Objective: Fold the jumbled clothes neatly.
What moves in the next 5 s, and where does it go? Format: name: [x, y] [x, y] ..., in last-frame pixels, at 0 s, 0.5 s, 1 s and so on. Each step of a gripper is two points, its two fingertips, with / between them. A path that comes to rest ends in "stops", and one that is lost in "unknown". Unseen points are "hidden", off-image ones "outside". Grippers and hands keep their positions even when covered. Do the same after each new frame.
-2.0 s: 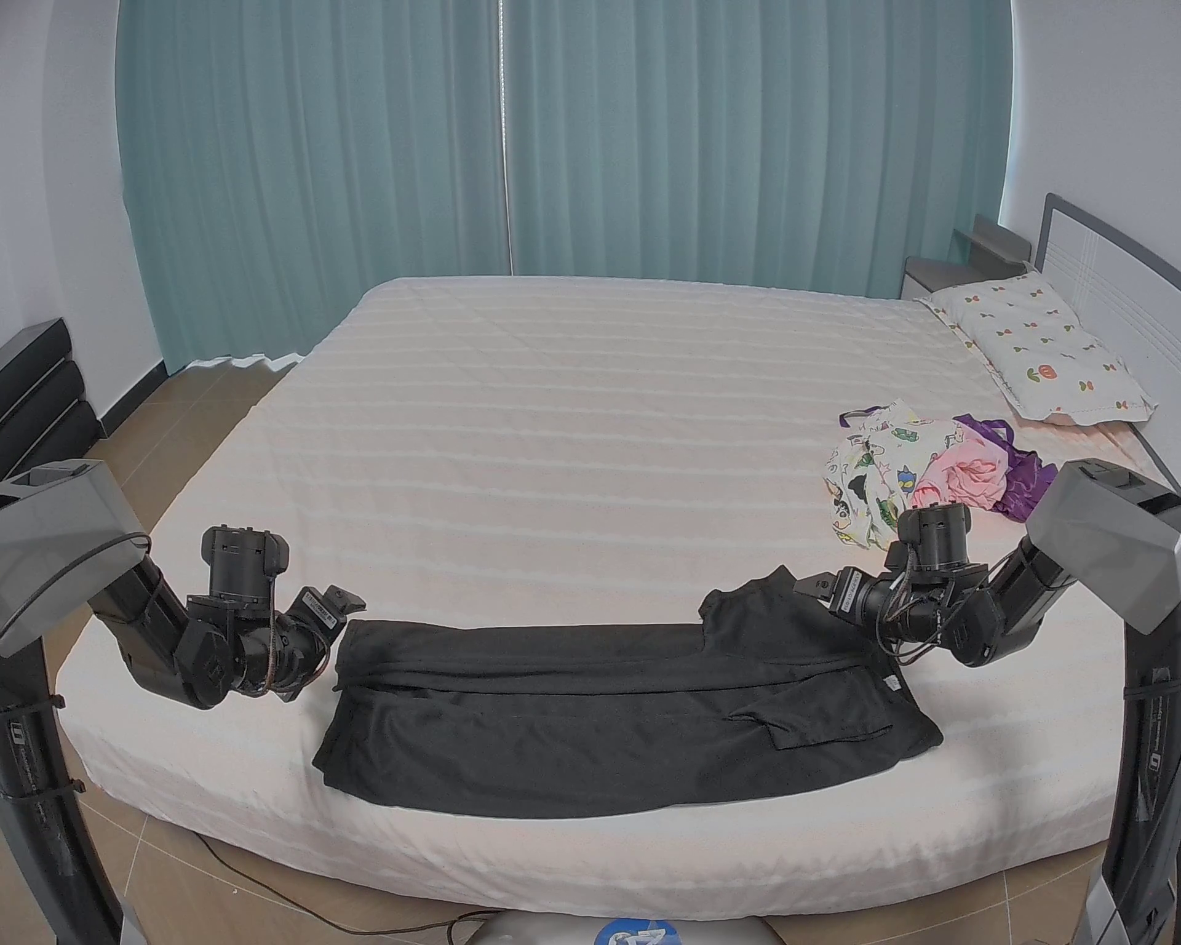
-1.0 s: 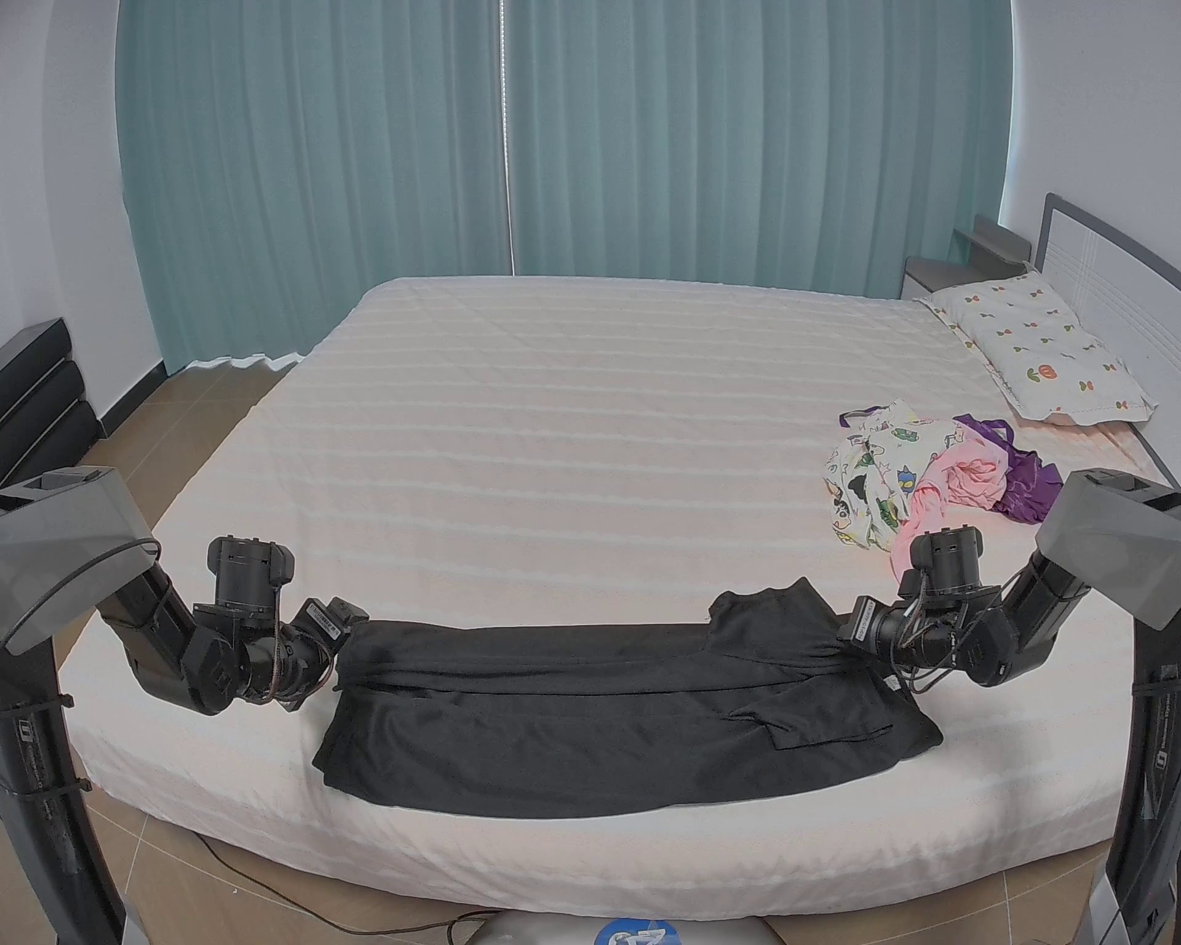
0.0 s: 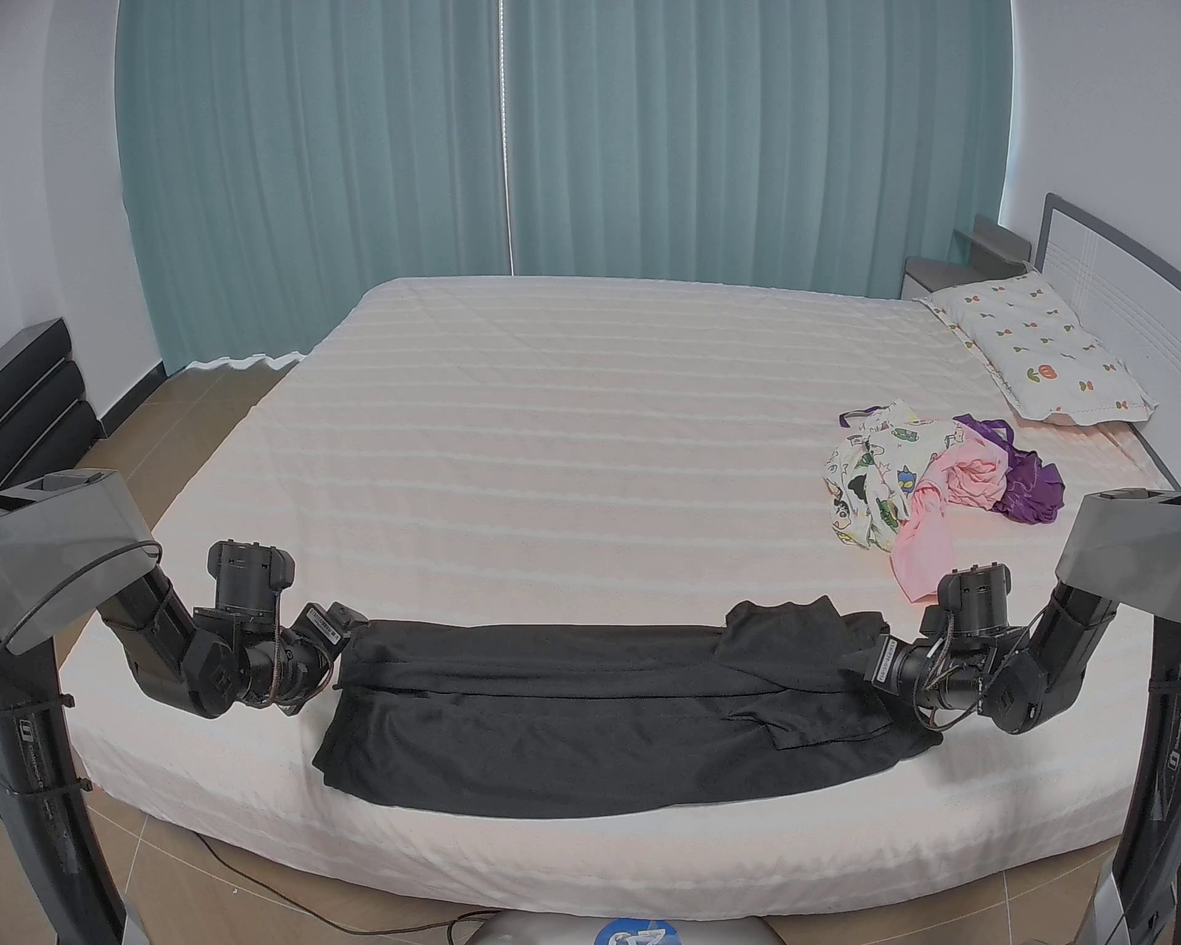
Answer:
robot's left gripper: [320, 684]/[365, 621] [326, 643]/[374, 585] [345, 632]/[382, 593] [359, 622]/[361, 619] [357, 619]/[359, 616] [356, 621]/[359, 618] [350, 605]/[353, 602] [349, 610]/[351, 607] [329, 640]/[373, 584] [309, 661]/[356, 601] [317, 728]/[368, 670]
robot's right gripper: [843, 654]/[882, 671] [845, 617]/[900, 648] [858, 602]/[909, 639] [865, 590]/[914, 628] [839, 590]/[888, 629] [862, 610]/[865, 613] [873, 600]/[876, 602] [877, 590]/[879, 592] [860, 580]/[901, 620] [893, 614]/[939, 662] [899, 653]/[937, 713]

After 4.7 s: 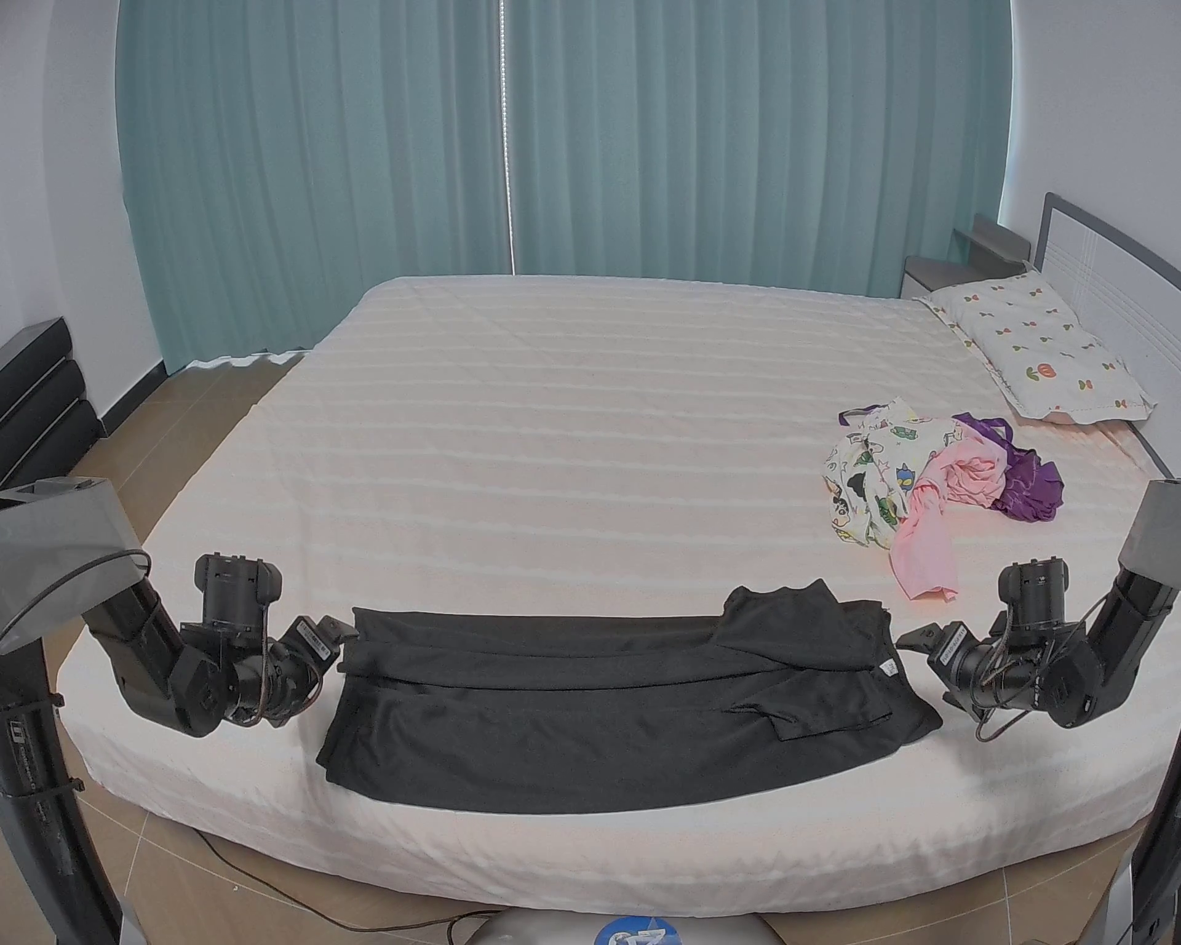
black shirt: [629, 703] [626, 690] [624, 679] stops
robot's left gripper: [308, 699]/[357, 640] [320, 734]/[372, 676] [337, 736]/[360, 713] [331, 742]/[334, 739] [312, 752]/[343, 729] [300, 697]/[357, 645] [334, 689]/[395, 644] [360, 683]/[366, 679] [348, 680]/[352, 678] [316, 697]/[366, 657] [302, 680]/[356, 629]
robot's right gripper: [903, 644]/[946, 697] [900, 653]/[936, 713] [896, 674]/[933, 733] stops

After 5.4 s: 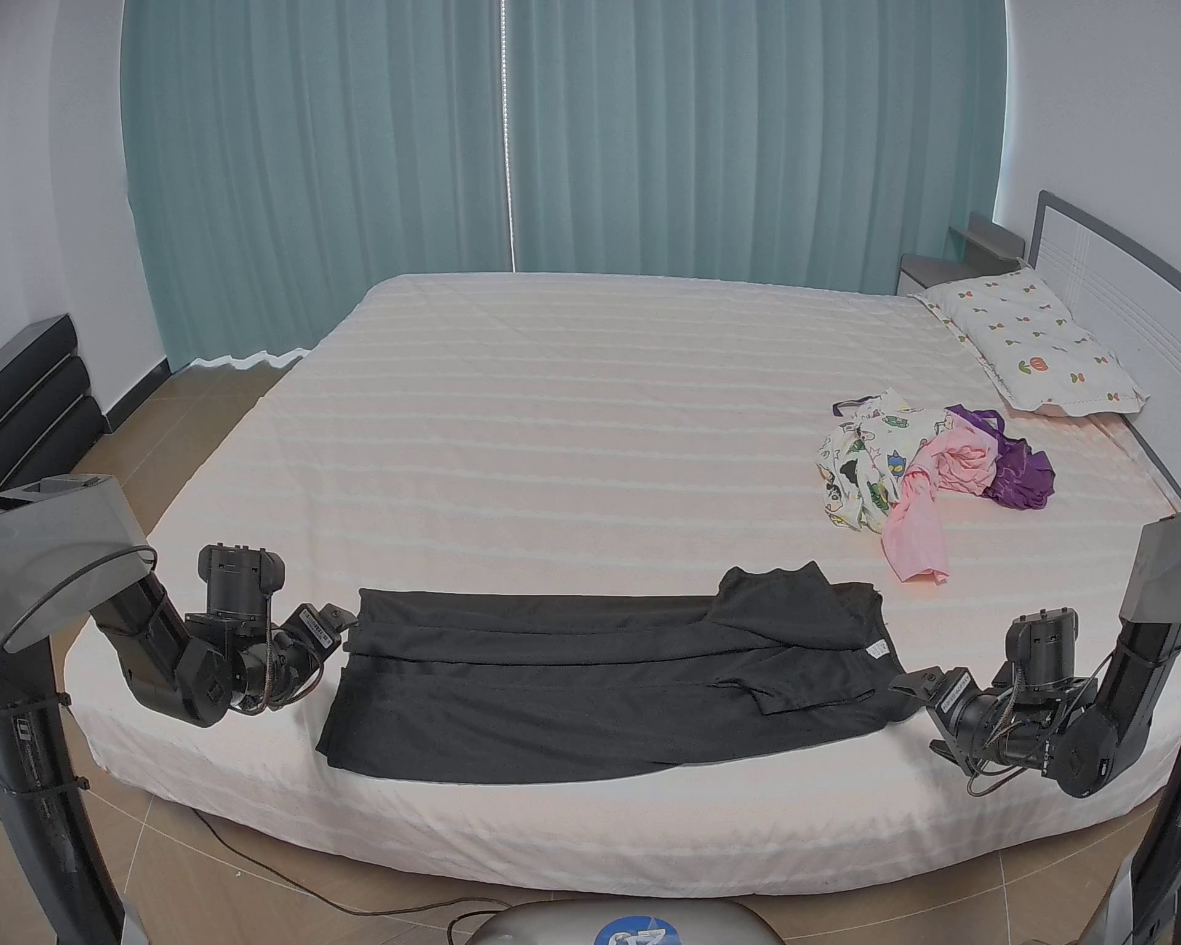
robot's left gripper: [302, 676]/[353, 621] [305, 670]/[357, 615] [303, 658]/[357, 606] [297, 646]/[354, 597] [302, 652]/[362, 612] [326, 644]/[390, 621] [349, 653]/[416, 639] [349, 656]/[416, 643] [355, 657]/[407, 646] [369, 657]/[373, 656] [360, 651]/[364, 650]

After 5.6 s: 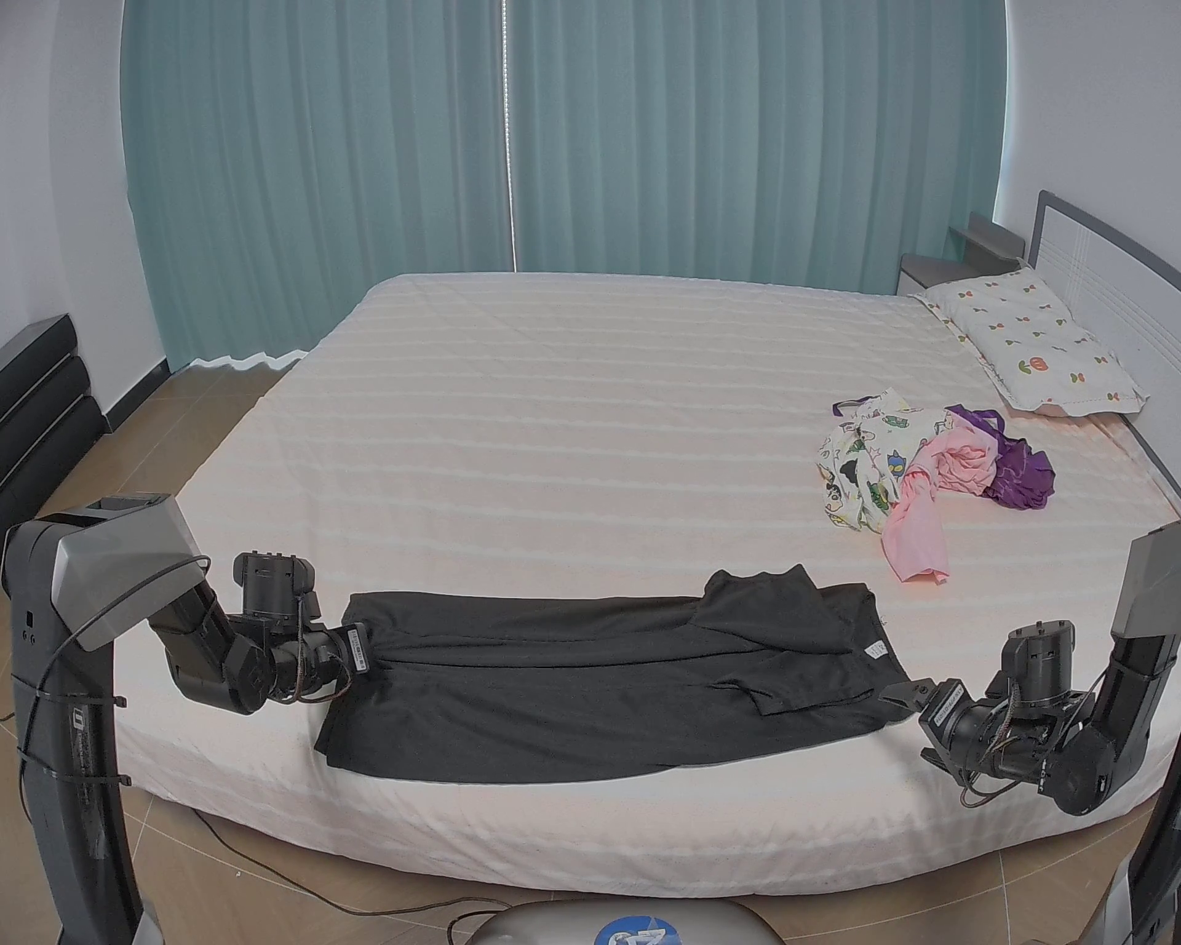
black shirt: [613, 679] [613, 679] [613, 679] [613, 679] [613, 679] [613, 679] [592, 679] [576, 679] [576, 679] [585, 679] [587, 679]
robot's left gripper: [353, 650]/[366, 647] [316, 654]/[382, 637] [317, 656]/[380, 638] [342, 661]/[406, 646] [355, 669]/[419, 655] [383, 662]/[388, 661] [341, 653]/[346, 652] [314, 646]/[319, 644] [346, 635]/[351, 633] [374, 634]/[379, 632] [376, 639]/[382, 637]

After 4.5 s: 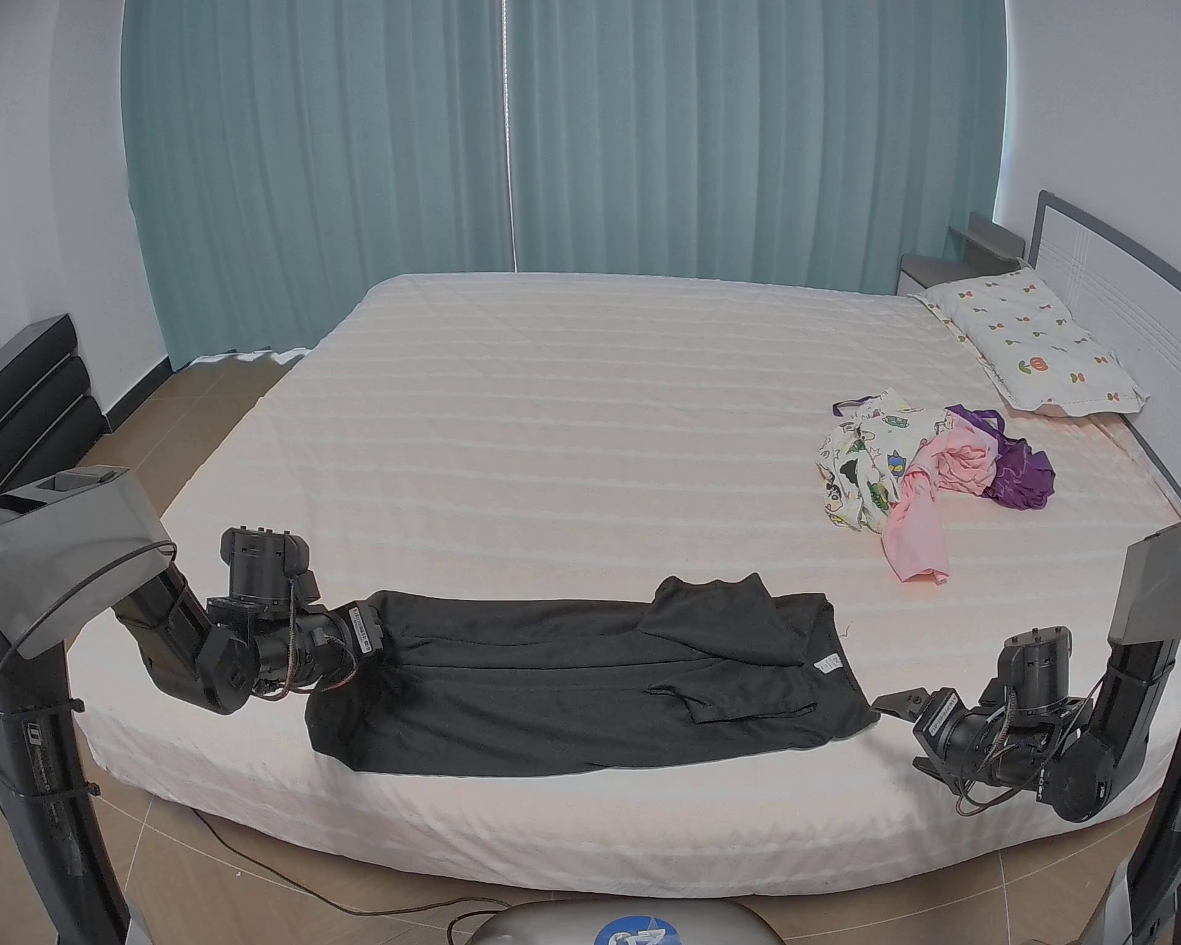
black shirt: [585, 679] [587, 679] [594, 679] [600, 679] [602, 679] [606, 678] [602, 675] [565, 675] [512, 676] [466, 679] [465, 683]
robot's left gripper: [374, 634]/[379, 632] [376, 639]/[382, 637] [396, 641]/[402, 639] [413, 642]/[420, 640] [414, 639]/[420, 637] [424, 642]/[431, 641] [456, 630]/[463, 629] [477, 615]/[483, 613] [513, 600]/[520, 599] [538, 597]/[545, 595] [527, 606]/[603, 565]

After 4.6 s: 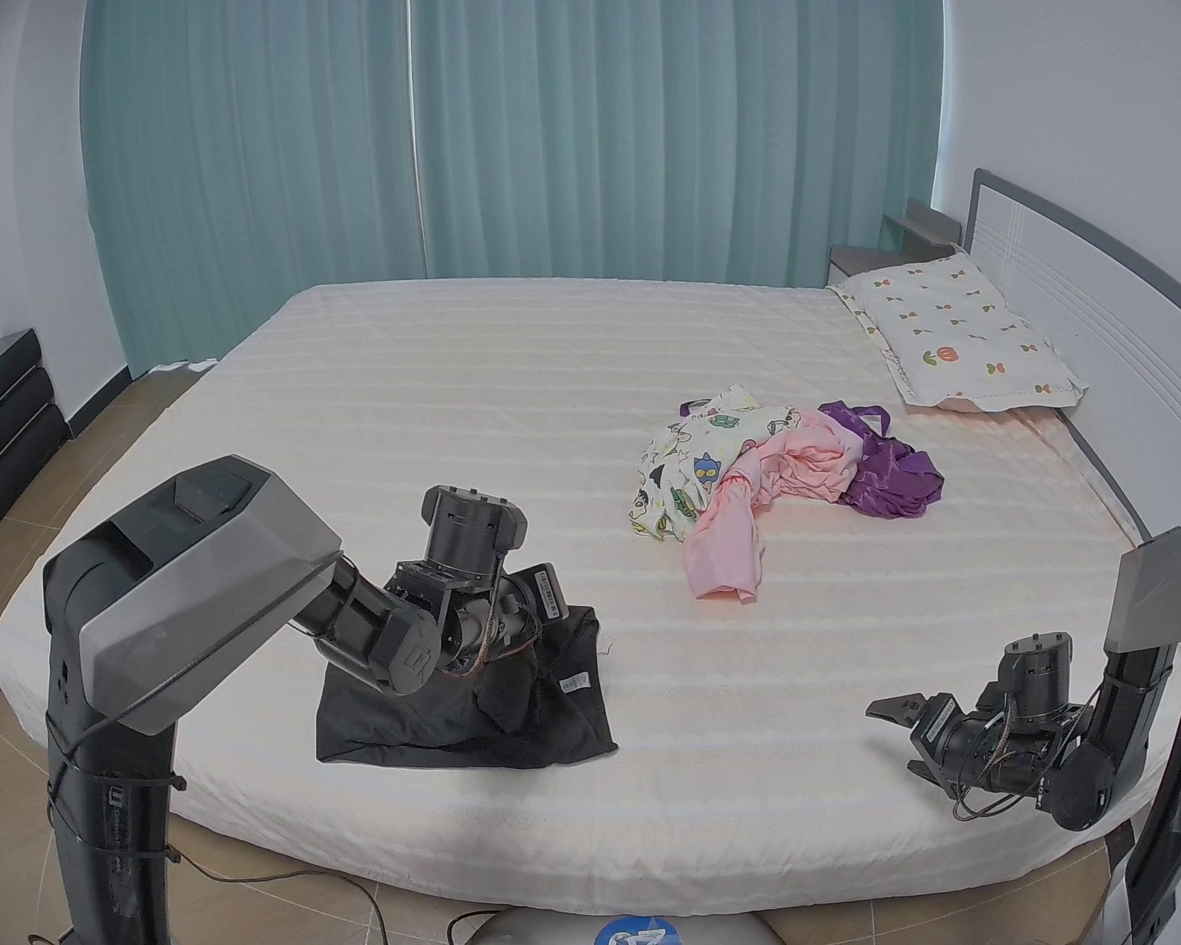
black shirt: [463, 681] [465, 683] [465, 683] [465, 683] [465, 683] [465, 683] [465, 683] [497, 684] [528, 691] [559, 694] [590, 696]
robot's left gripper: [540, 595]/[547, 593] [528, 603]/[604, 561] [531, 577]/[610, 538] [531, 594]/[617, 572] [533, 611]/[620, 591] [439, 668]/[525, 637] [396, 688]/[479, 649] [364, 691]/[439, 647] [349, 703]/[419, 655] stops

